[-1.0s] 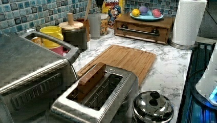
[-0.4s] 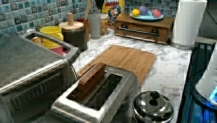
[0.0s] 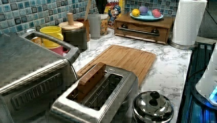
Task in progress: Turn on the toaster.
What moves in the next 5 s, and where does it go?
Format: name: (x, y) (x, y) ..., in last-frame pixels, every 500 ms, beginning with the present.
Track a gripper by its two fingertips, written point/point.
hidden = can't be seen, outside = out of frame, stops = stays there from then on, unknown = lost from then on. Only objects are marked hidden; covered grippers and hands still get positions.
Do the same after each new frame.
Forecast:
brown toast slice: (92, 83) (92, 83) (92, 83) (92, 83) (92, 83) (92, 84) (92, 84) (92, 85) (92, 87) (91, 91) (90, 95)
black robot gripper: (101, 14)/(102, 13) (97, 21)/(98, 20) (100, 32)/(101, 31) (118, 50)/(119, 48) (123, 59)/(123, 57) (122, 64)/(122, 63) (121, 70)/(121, 68) (121, 74)/(121, 72) (123, 77)/(124, 76) (122, 82)/(122, 80) (121, 85)/(121, 83)

